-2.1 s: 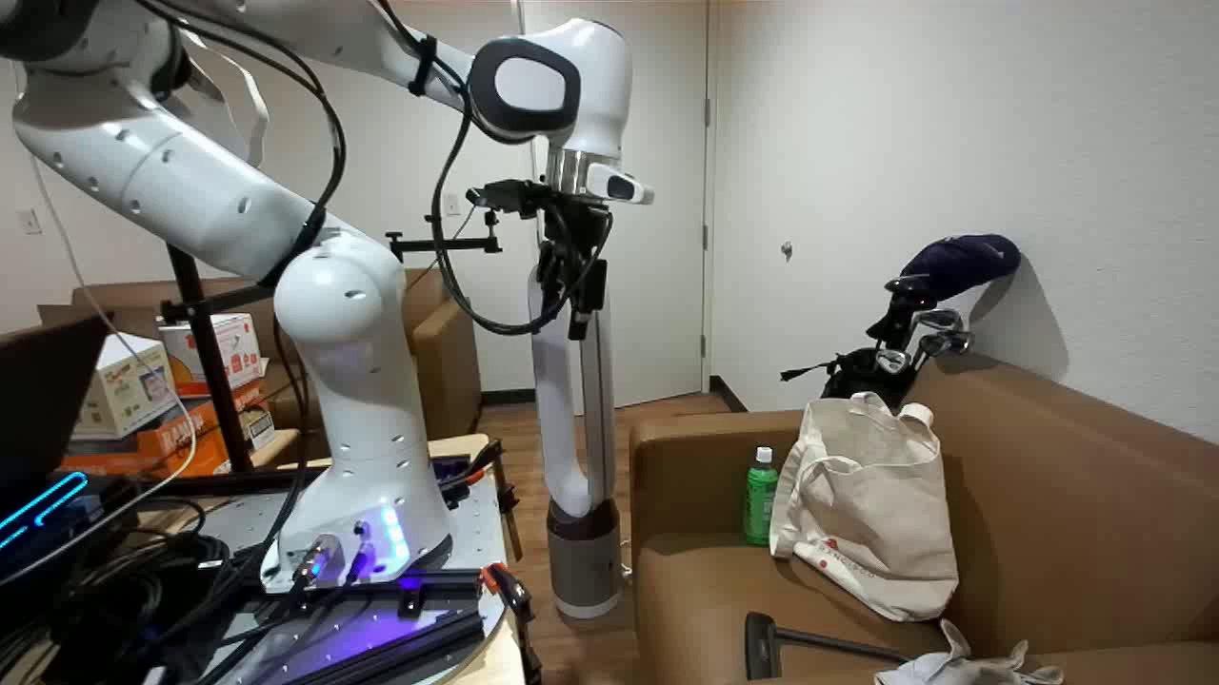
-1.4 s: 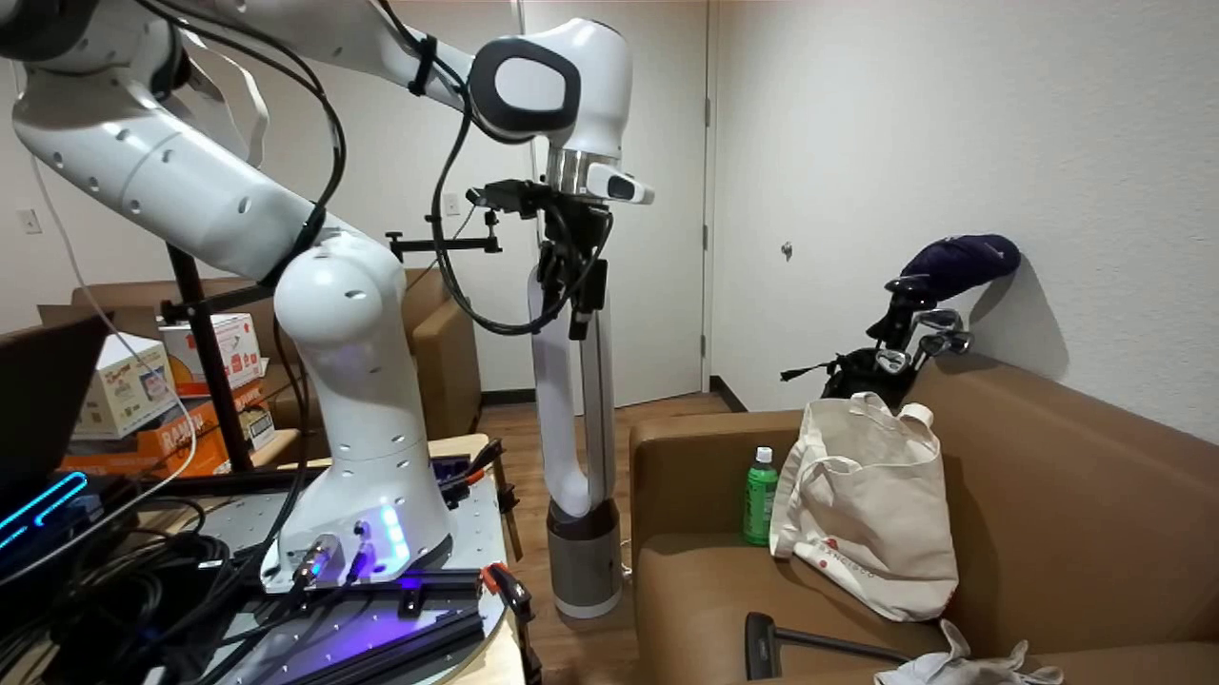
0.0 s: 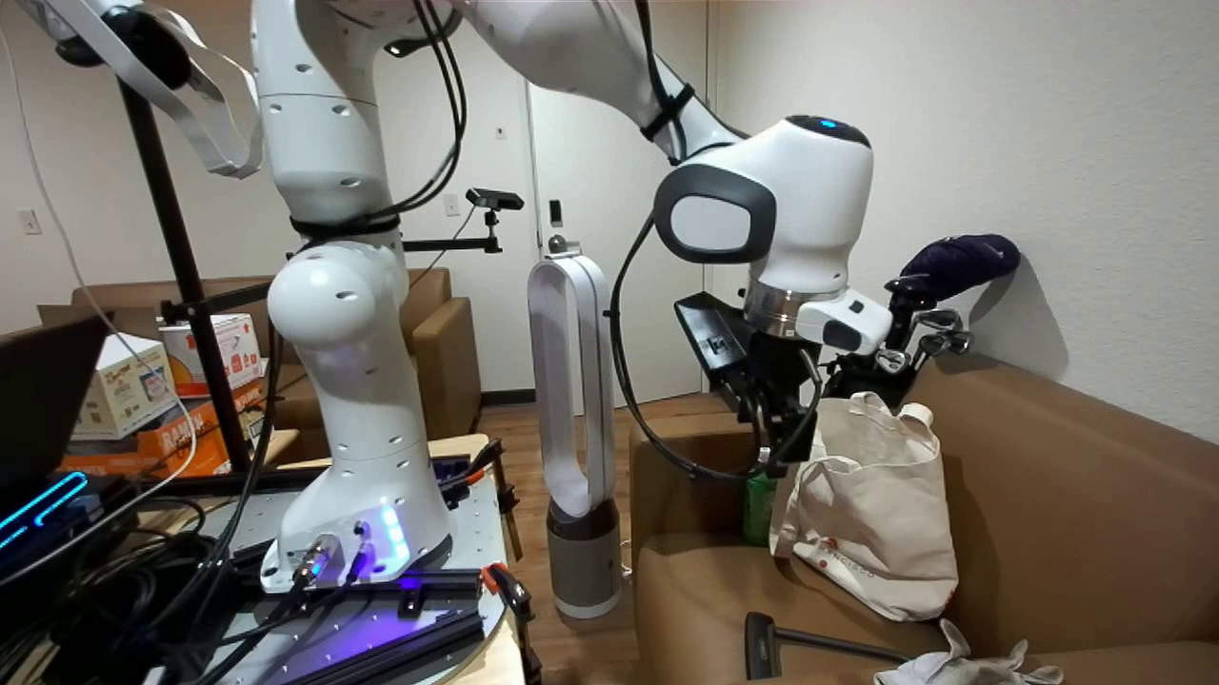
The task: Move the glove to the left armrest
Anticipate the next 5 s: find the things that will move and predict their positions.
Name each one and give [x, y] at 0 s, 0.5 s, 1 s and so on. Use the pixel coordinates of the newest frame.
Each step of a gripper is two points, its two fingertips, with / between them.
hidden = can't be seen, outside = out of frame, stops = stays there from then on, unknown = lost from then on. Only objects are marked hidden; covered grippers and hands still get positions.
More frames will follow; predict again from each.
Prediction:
white glove: [968, 668] [968, 668] [968, 668] [968, 668] [968, 668] [972, 671] [985, 656] [940, 552] [820, 462] [756, 431] [737, 427]
gripper: [773, 474]/[747, 425] [801, 480]/[764, 434] [934, 549]/[867, 503] outside/[928, 623] outside/[941, 633] outside/[944, 655] [984, 683]/[969, 666] [946, 545]/[941, 542] [812, 456]/[809, 454] [773, 439]/[769, 438] [742, 429]/[739, 427]

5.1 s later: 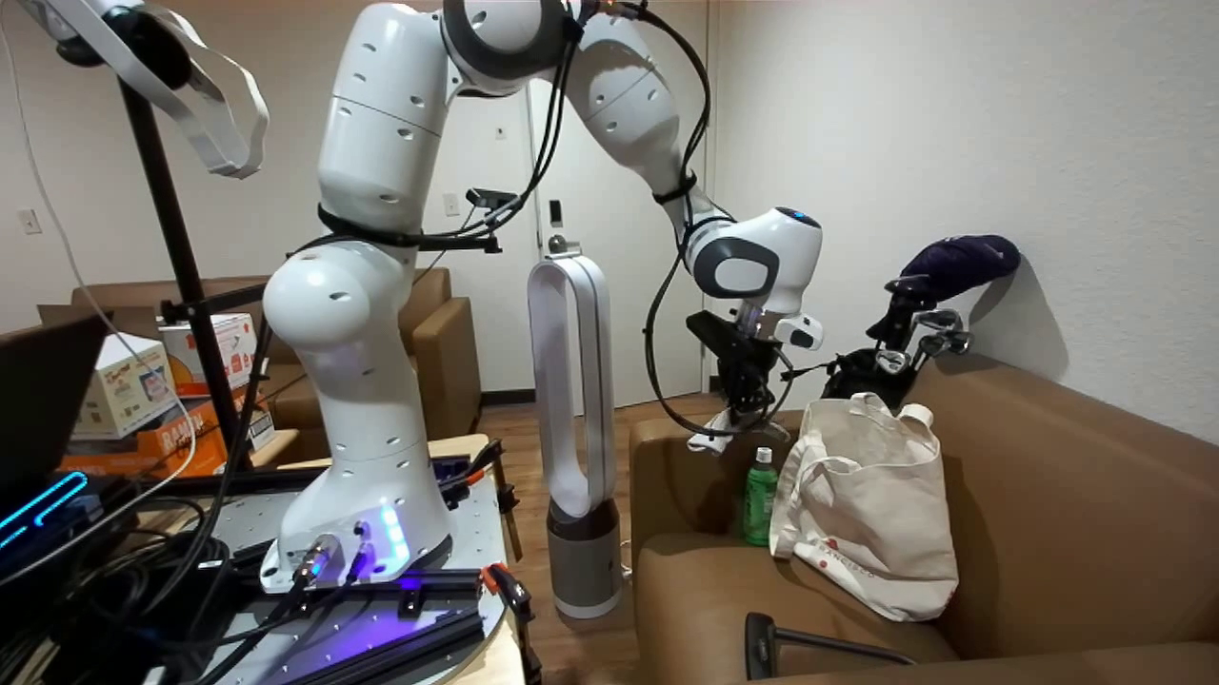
white glove: [731, 426] [722, 412] [697, 399] [693, 397] [702, 400] [700, 402] [683, 408] [673, 416] stops
gripper: [732, 424]/[730, 422] [719, 410]/[718, 408] [690, 393]/[688, 391] [691, 387]/[690, 385] [699, 395]/[698, 393] [707, 399]/[705, 398] [682, 410]/[682, 409] [676, 412]/[675, 408] [682, 411]/[678, 398] [702, 392]/[693, 368] [692, 396]/[681, 364]

